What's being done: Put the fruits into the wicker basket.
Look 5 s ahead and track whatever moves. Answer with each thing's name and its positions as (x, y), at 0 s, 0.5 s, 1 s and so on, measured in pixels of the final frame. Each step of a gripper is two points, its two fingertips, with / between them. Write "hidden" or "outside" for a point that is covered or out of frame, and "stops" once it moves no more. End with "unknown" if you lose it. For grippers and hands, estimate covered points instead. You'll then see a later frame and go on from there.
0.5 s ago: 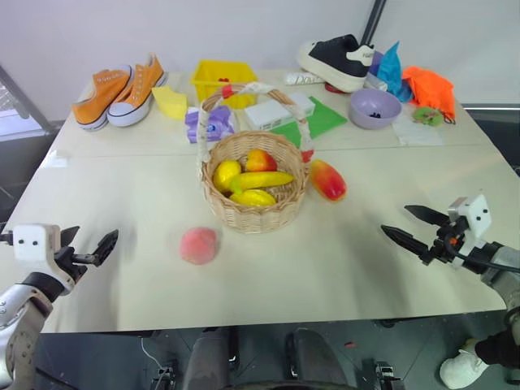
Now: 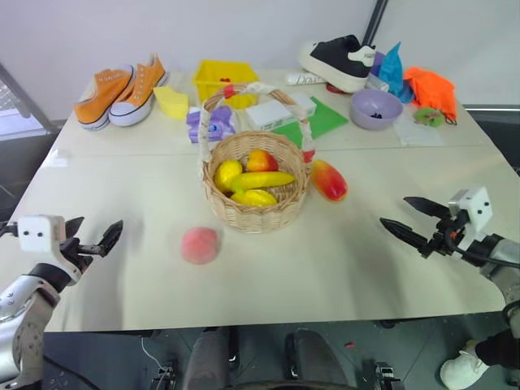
pink peach: (199, 245) (199, 244) (199, 243) (216, 226) (257, 187) (283, 177) (284, 178) (284, 180) (284, 182) (290, 181) (336, 169)
red-yellow mango: (328, 180) (328, 180) (328, 180) (328, 180) (328, 180) (329, 180) (331, 180) (323, 176) (279, 168) (261, 161) (306, 146)
wicker basket: (256, 172) (256, 172) (256, 172) (257, 172) (258, 171) (259, 171) (259, 171) (259, 171) (258, 171) (265, 167) (315, 151)
yellow banana: (261, 180) (261, 180) (261, 180) (261, 180) (262, 180) (261, 182) (260, 182) (260, 182) (258, 183) (264, 181) (308, 165)
yellow lemon: (227, 175) (227, 175) (227, 175) (228, 175) (230, 174) (230, 173) (230, 173) (230, 174) (229, 175) (235, 173) (281, 155)
yellow starfruit: (253, 198) (253, 198) (253, 198) (255, 198) (258, 198) (260, 197) (261, 197) (262, 198) (262, 198) (268, 195) (310, 179)
left gripper: (84, 217)/(123, 219) (132, 221)/(160, 235) (179, 224)/(198, 250) (205, 209)/(223, 238) (225, 168)/(248, 197) (231, 157)/(255, 189) (238, 175)/(260, 212) (230, 181)/(252, 218) (209, 177)/(233, 211) (204, 173)/(228, 206) (215, 171)/(239, 205)
right gripper: (403, 198)/(379, 218) (361, 211)/(344, 243) (318, 224)/(309, 268) (308, 220)/(298, 264) (326, 196)/(306, 230) (345, 174)/(321, 197) (340, 174)/(324, 187) (335, 171)/(321, 187) (303, 162)/(286, 193) (312, 156)/(293, 194) (363, 136)/(355, 171)

